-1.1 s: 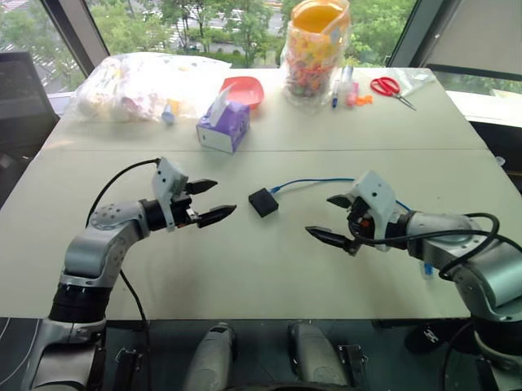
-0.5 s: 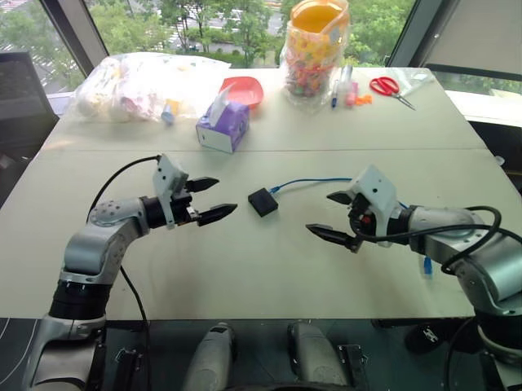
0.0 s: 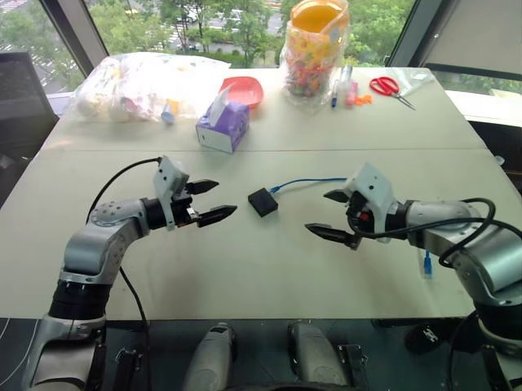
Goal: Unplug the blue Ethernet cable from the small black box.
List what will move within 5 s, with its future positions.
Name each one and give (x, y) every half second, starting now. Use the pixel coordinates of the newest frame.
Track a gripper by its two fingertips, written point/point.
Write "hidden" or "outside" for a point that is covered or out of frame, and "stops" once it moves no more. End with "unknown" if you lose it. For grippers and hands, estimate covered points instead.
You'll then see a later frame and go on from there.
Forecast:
small black box: (263, 202) (263, 202) (256, 203) (248, 204) (243, 202) (248, 175) (245, 167) (238, 176) (234, 184) (231, 190) (231, 190)
blue Ethernet cable: (372, 197) (372, 197) (367, 197) (361, 198) (358, 198) (364, 192) (365, 191) (363, 196) (361, 201) (360, 205) (360, 206)
left gripper: (219, 183)/(237, 207) (220, 182)/(239, 206) (217, 184)/(237, 207) (213, 185)/(233, 208) (211, 185)/(232, 208) (220, 171)/(239, 193) (234, 163)/(246, 178) (238, 167)/(246, 180) (235, 175)/(242, 188) (233, 181)/(239, 195) (234, 181)/(239, 195)
right gripper: (323, 195)/(304, 226) (310, 165)/(299, 199) (286, 176)/(280, 205) (269, 182)/(263, 205) (257, 192)/(256, 199) (266, 166)/(266, 171) (265, 155)/(265, 160) (263, 162)/(260, 171) (265, 167)/(256, 184) (264, 174)/(253, 193) (255, 181)/(250, 191)

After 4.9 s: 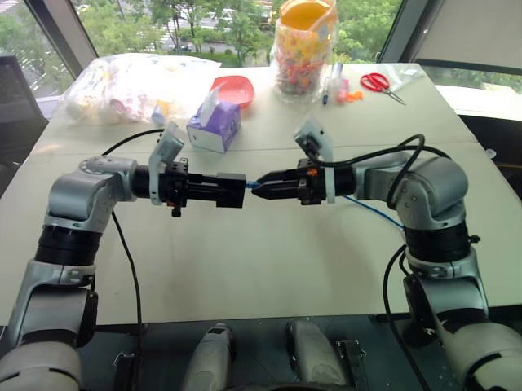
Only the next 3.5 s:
small black box: (231, 190) (233, 190) (233, 193) (232, 196) (224, 195) (237, 183) (245, 182) (244, 191)
blue Ethernet cable: (360, 206) (360, 205) (360, 207) (360, 209) (382, 207) (382, 200) (378, 204) (378, 204)
left gripper: (233, 181)/(239, 195) (236, 181)/(241, 195) (235, 184)/(240, 198) (235, 187)/(239, 201) (228, 187)/(232, 200) (240, 177)/(244, 188) (246, 176)/(253, 187) (228, 183)/(243, 202)
right gripper: (256, 182)/(251, 191) (252, 181)/(247, 191) (252, 185)/(247, 193) (252, 190)/(248, 196) (287, 198)/(283, 204) (293, 173)/(288, 179) (320, 172)/(293, 191) (321, 188)/(294, 207)

